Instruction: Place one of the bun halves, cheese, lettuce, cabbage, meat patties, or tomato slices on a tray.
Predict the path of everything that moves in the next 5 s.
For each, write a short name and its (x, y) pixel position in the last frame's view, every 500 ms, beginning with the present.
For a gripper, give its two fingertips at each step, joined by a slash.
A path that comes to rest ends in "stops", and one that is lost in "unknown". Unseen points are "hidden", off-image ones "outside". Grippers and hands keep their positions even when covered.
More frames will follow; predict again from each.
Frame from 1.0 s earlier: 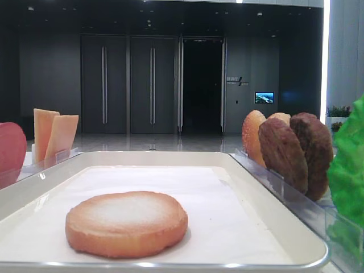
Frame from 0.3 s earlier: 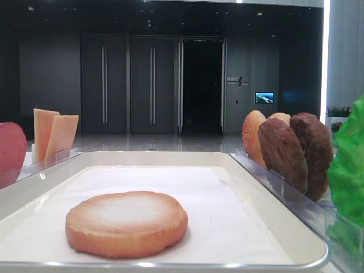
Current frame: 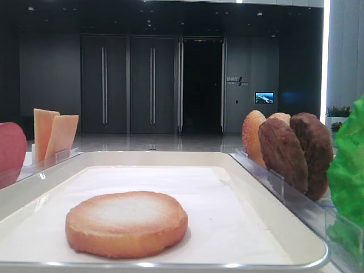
green lettuce leaf: (355, 166) (355, 166) (355, 166) (355, 166) (355, 166) (355, 166) (356, 167) (357, 169) (330, 120) (183, 48) (101, 56)

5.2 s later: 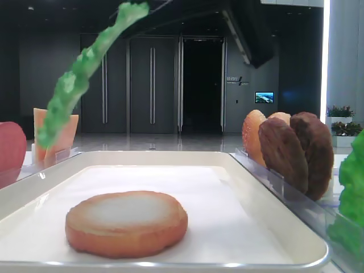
green lettuce leaf: (83, 69) (64, 144) (92, 179) (101, 194) (114, 207) (114, 213) stops
black robot gripper: (112, 19)/(118, 34) (99, 87)/(107, 101) (117, 121)/(126, 131) (128, 134)/(148, 150) (142, 127)/(189, 157) (166, 108)/(221, 139) outside outside outside outside outside

